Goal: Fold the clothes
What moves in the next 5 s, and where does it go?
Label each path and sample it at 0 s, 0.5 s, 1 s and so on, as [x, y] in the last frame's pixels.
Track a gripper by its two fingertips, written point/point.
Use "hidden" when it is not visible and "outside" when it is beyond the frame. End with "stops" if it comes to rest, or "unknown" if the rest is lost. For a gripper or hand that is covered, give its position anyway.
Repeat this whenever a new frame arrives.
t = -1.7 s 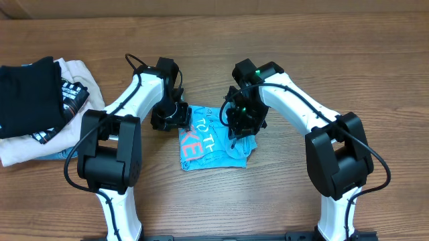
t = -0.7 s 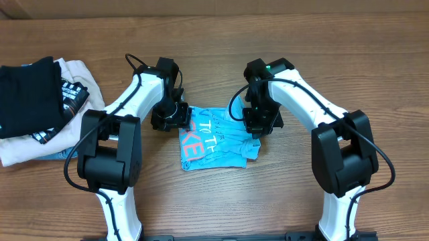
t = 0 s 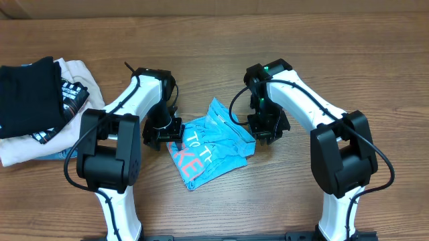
blue printed T-shirt: [210, 145] [209, 145] [208, 146] [208, 148] [207, 150] [207, 151] [209, 152] [212, 156] [219, 151] [231, 135] [237, 133]
robot's left gripper: [160, 150]/[179, 150] [157, 103]/[180, 103] [162, 128]/[182, 128] [164, 147]/[175, 147] [170, 141]/[184, 139] [171, 141]/[184, 139] [171, 141]/[184, 139] [170, 141]/[184, 139] [175, 140]/[179, 140] [176, 138]/[179, 138] [186, 113]/[201, 113]
robot's right gripper: [263, 145]/[267, 144] [243, 141]/[248, 140] [240, 161]/[246, 160] [250, 138]/[257, 136] [237, 155]/[245, 154] [226, 155]/[236, 152] [232, 156]/[233, 156] [244, 170]/[244, 170] [247, 172]/[248, 172] [259, 124]/[260, 124] [263, 123]/[264, 122]

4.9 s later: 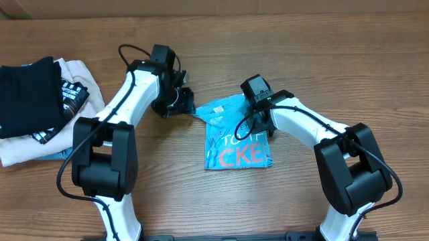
robot's left gripper: [181, 113]/[196, 112] [196, 114]/[210, 118] [194, 110]/[208, 115] [196, 108]/[209, 113] [204, 95]/[206, 96] [194, 101]/[208, 107] [206, 121]/[220, 124] [207, 123]/[218, 126] [193, 129]/[204, 132] [184, 114]/[212, 117] [198, 111]/[223, 113]

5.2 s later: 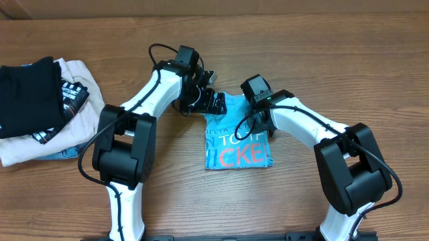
blue printed T-shirt: [237, 132] [200, 117] [163, 103] [126, 88] [90, 87] [53, 86] [37, 91] [38, 97] stops
robot's left gripper: [202, 110]/[227, 112] [218, 117]/[228, 118] [195, 104]/[195, 104] [115, 80]/[116, 80] [47, 67]/[48, 66] [11, 73]/[13, 73] outside outside outside/[12, 64] [24, 82]/[48, 72] [20, 74]/[44, 64]
robot's right gripper: [263, 123]/[265, 123] [264, 123]/[264, 123] [275, 111]/[277, 111] [299, 88]/[303, 88] [300, 92]/[304, 91] [300, 92]/[304, 92] [300, 92]/[305, 92] stops

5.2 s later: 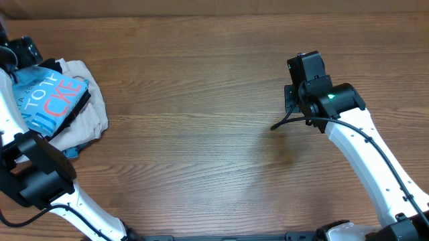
robot's left gripper: [4, 60]/[35, 48] [10, 71]/[42, 55] [55, 65]/[92, 54] [110, 66]/[148, 67] [95, 79]/[137, 80] [85, 135]/[132, 138] [87, 164]/[129, 157] [90, 172]/[131, 166] stops
robot's right gripper: [300, 95]/[306, 95] [299, 96]/[306, 95] [278, 75]/[311, 76] [288, 77]/[320, 80] [291, 96]/[324, 99] [325, 107]/[367, 110] [326, 131]/[365, 139] [326, 131]/[365, 139] [326, 149]/[365, 156] [314, 146]/[349, 146] [302, 136]/[334, 133]

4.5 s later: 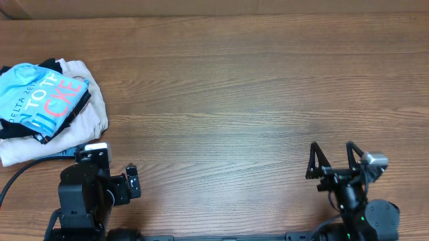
robot's left gripper: [90, 172]/[131, 166] [90, 173]/[131, 166] [90, 173]/[131, 166] [90, 173]/[131, 166] [90, 173]/[131, 167] [101, 165]/[138, 158] [105, 143]/[142, 140] [112, 142]/[149, 142] stops
robot's right gripper: [313, 144]/[347, 144] [302, 137]/[333, 134] stops

